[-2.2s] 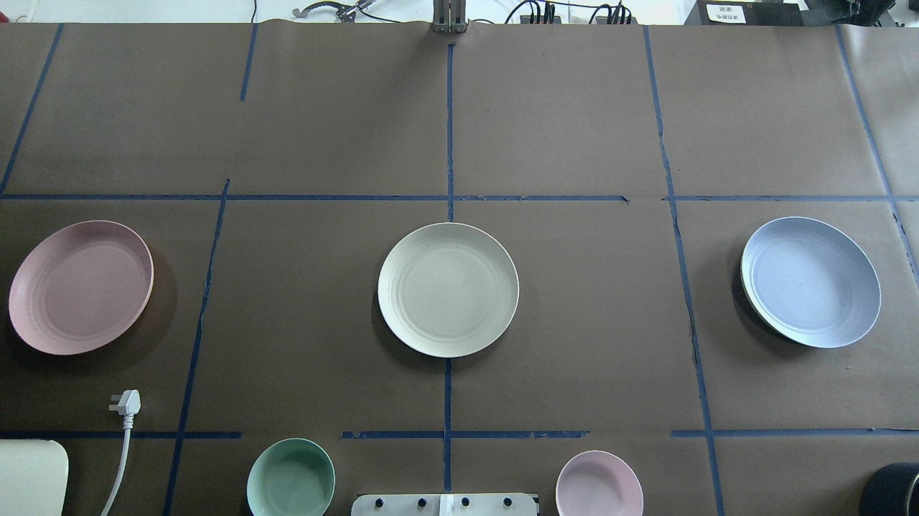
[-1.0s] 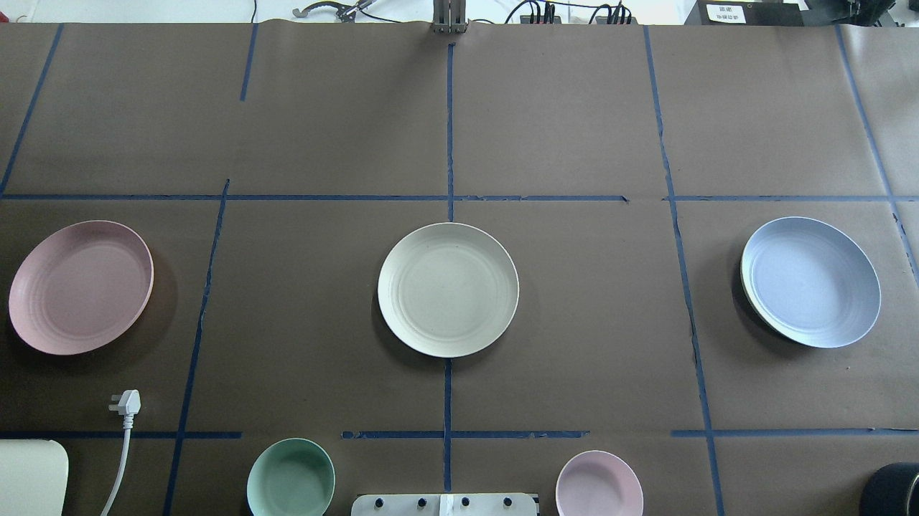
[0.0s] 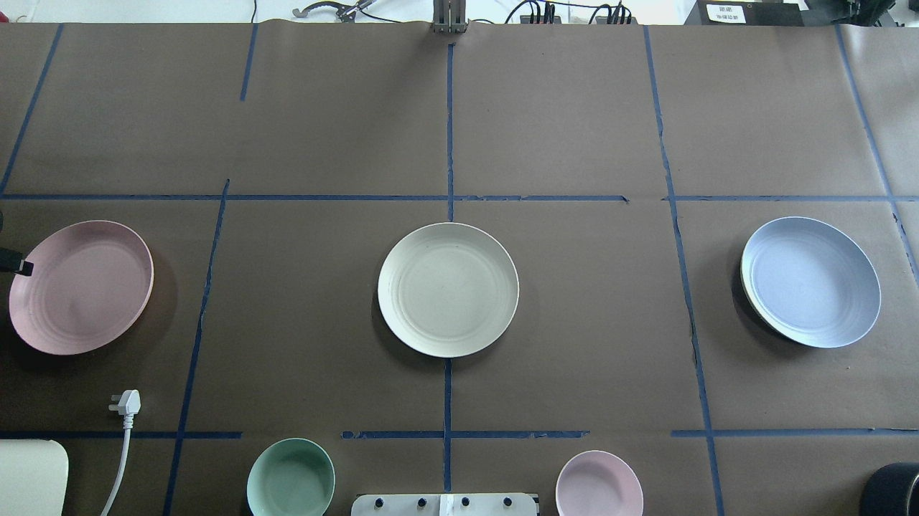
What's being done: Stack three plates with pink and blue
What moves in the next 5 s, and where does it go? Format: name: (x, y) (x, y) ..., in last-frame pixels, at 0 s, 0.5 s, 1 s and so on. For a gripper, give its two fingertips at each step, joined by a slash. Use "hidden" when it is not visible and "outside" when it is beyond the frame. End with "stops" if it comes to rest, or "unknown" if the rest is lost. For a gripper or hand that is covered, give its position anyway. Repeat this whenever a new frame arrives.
pink plate: (80, 287) (80, 287) (102, 288) (210, 256) (317, 225) (384, 224) (413, 252) (441, 280) (449, 288) stops
robot's left gripper: outside/(39, 300) (10, 309)/(45, 308) (42, 309)/(47, 308) (118, 261)/(120, 260) (262, 234)/(264, 232) (367, 284)/(370, 283) (372, 307)/(389, 301) (287, 268)/(336, 260) (89, 215)/(141, 231) outside outside
robot's right gripper: outside outside outside outside outside outside outside outside outside outside (915, 232)/outside

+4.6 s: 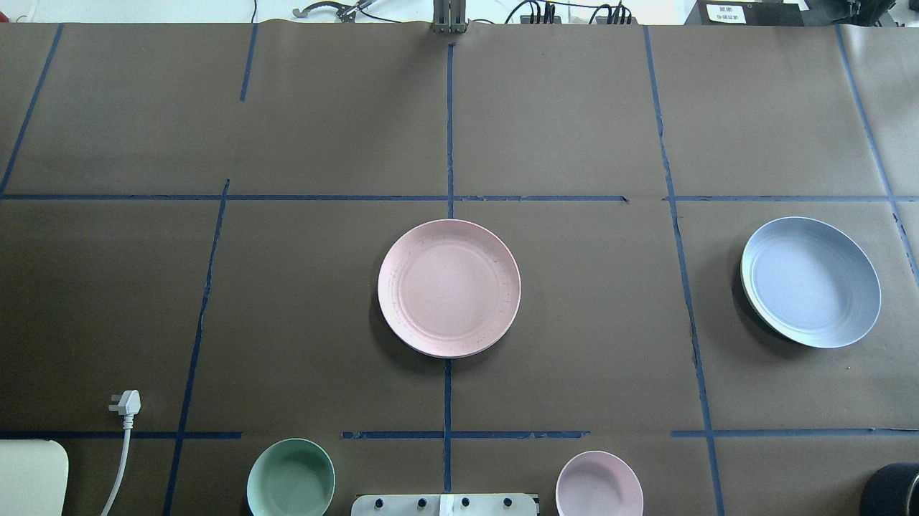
blue plate: (811, 282) (811, 282) (811, 282) (809, 284) (793, 277) (754, 253) (649, 266) (541, 280) (451, 292) stops
robot's right gripper: outside (897, 236)/outside (846, 267)/(890, 269) (842, 282)/(873, 283) (843, 282)/(847, 282) (797, 250)/(799, 250) (663, 238)/(665, 239) (547, 276)/(550, 276) (513, 303)/(516, 304) (511, 295)/(527, 299) (552, 240)/(604, 248)

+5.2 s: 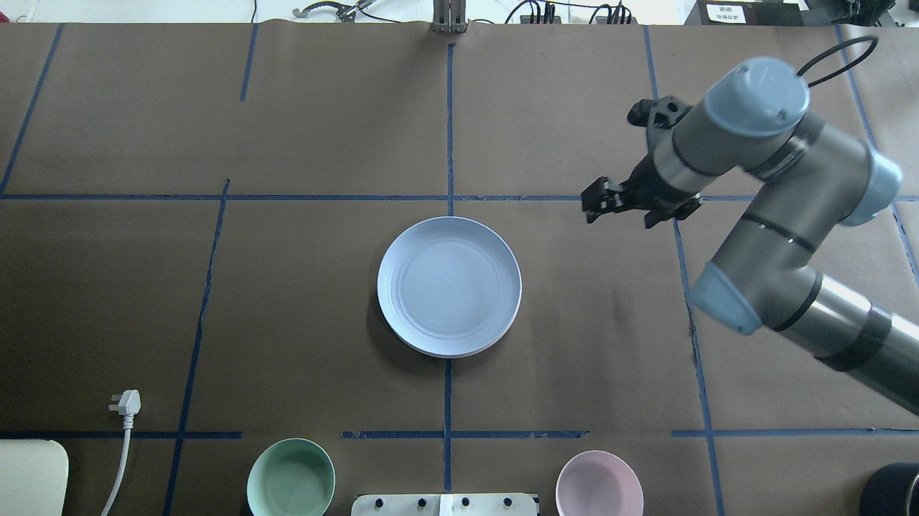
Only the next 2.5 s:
robot's right gripper: (603, 213)/(656, 215) (801, 183)/(851, 170) outside outside stops

